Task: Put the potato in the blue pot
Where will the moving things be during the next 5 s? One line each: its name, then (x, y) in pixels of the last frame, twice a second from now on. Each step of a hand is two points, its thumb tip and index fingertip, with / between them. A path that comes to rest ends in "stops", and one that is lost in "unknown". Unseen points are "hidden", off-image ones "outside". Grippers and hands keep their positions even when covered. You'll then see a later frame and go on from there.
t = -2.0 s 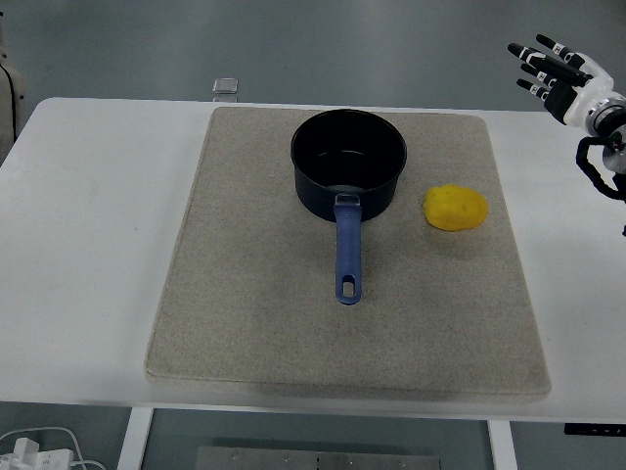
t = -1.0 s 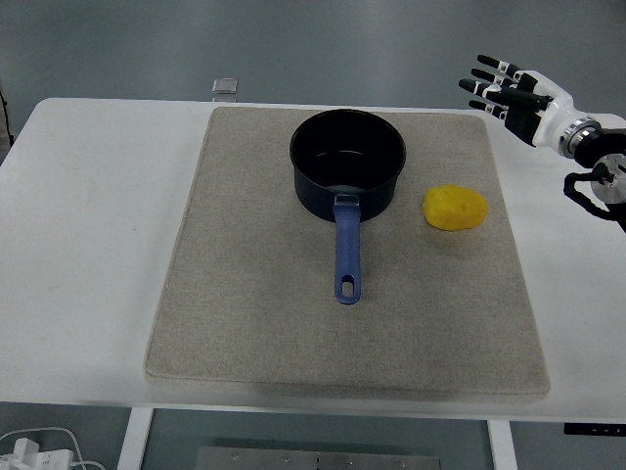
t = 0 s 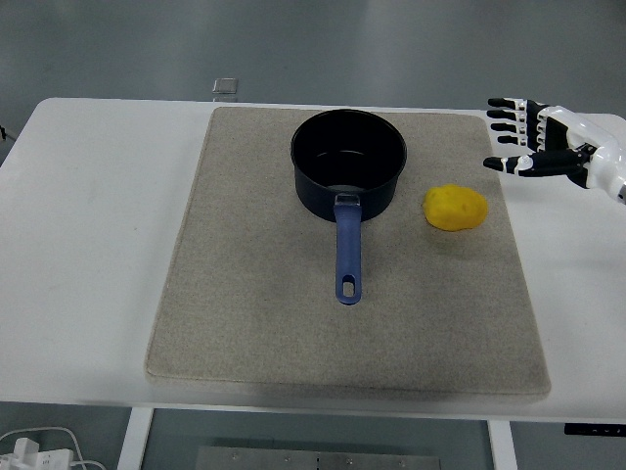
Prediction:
black and white robot hand: (484, 163)/(489, 101) (483, 156)/(493, 90) (474, 138)/(489, 69) (476, 107)/(495, 30) (463, 141)/(476, 63) (464, 193)/(460, 118) (452, 216)/(443, 144) (447, 223)/(439, 154) (437, 226)/(429, 158) (434, 228)/(425, 165) (432, 226)/(423, 175)

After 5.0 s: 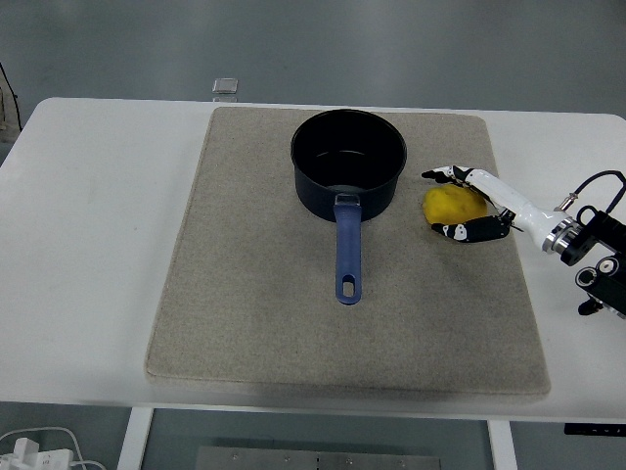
yellow potato: (455, 208) (456, 207) (459, 202) (473, 173) (461, 128) (400, 107) (345, 116) (331, 131) (330, 138) (333, 140) (329, 145)
black and white robot hand: (432, 226)/(423, 174) (433, 221)/(423, 187) (435, 215)/(425, 182) (449, 188)/(439, 154) (437, 146)/(425, 110) (376, 126)/(361, 90) (323, 136)/(307, 101) (308, 149)/(293, 116) (307, 155)/(293, 124) (310, 157)/(297, 125) (311, 156)/(298, 118)

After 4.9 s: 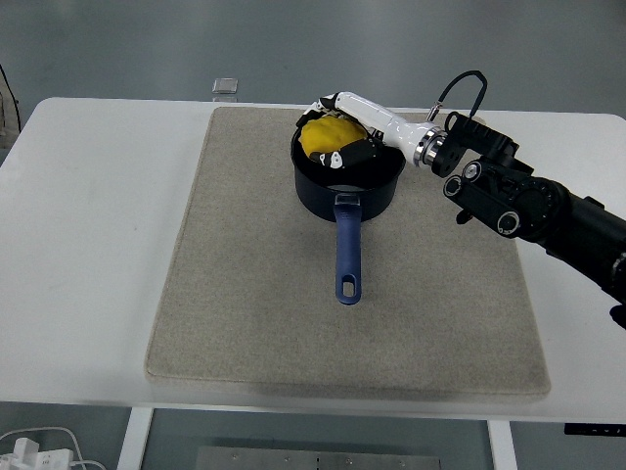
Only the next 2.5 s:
yellow potato: (333, 140) (316, 162) stops
black and white robot hand: (310, 157)/(297, 125) (314, 152)/(298, 91) (336, 140)/(325, 69) (401, 97)/(405, 26) (455, 51)/(481, 6) (497, 19)/(528, 0)

